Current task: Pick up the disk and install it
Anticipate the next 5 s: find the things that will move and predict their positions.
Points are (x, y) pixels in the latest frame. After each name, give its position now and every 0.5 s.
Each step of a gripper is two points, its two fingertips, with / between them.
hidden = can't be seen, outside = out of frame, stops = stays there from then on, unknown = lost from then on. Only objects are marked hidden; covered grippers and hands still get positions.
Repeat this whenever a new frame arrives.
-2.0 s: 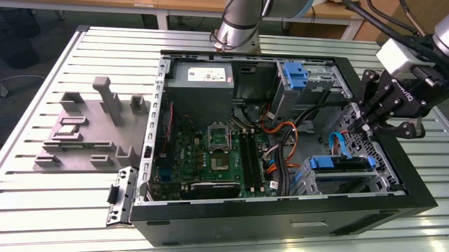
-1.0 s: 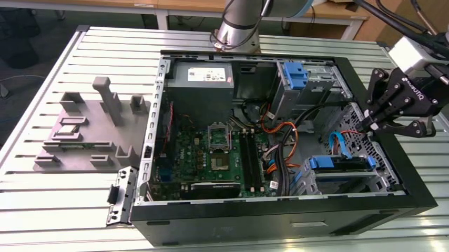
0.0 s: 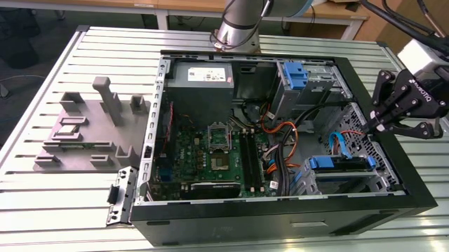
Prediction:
SATA power cable with black connector: (356, 134) (353, 135) (350, 136) (347, 137) (344, 138) (342, 137) (343, 135) (345, 134) stops
gripper: (366, 131)/(366, 131) (363, 133)/(364, 133) (358, 135)/(359, 135) (353, 137)/(353, 138) (350, 138)/(350, 139) (348, 135)/(348, 135) (347, 132)/(347, 133) (348, 130)/(349, 130) (351, 128)/(351, 128) (354, 129)/(354, 129) (355, 129)/(355, 130)

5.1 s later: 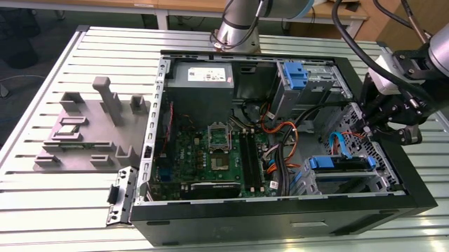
gripper: (355, 130)/(356, 130) (356, 131)/(357, 131) (357, 132)/(357, 132) (358, 133)/(358, 133) (359, 135)/(359, 135) (362, 140)/(362, 140) (362, 142)/(362, 142) (361, 143)/(361, 143) (360, 143)/(360, 144) (358, 137)/(358, 138) (352, 138)/(352, 138)

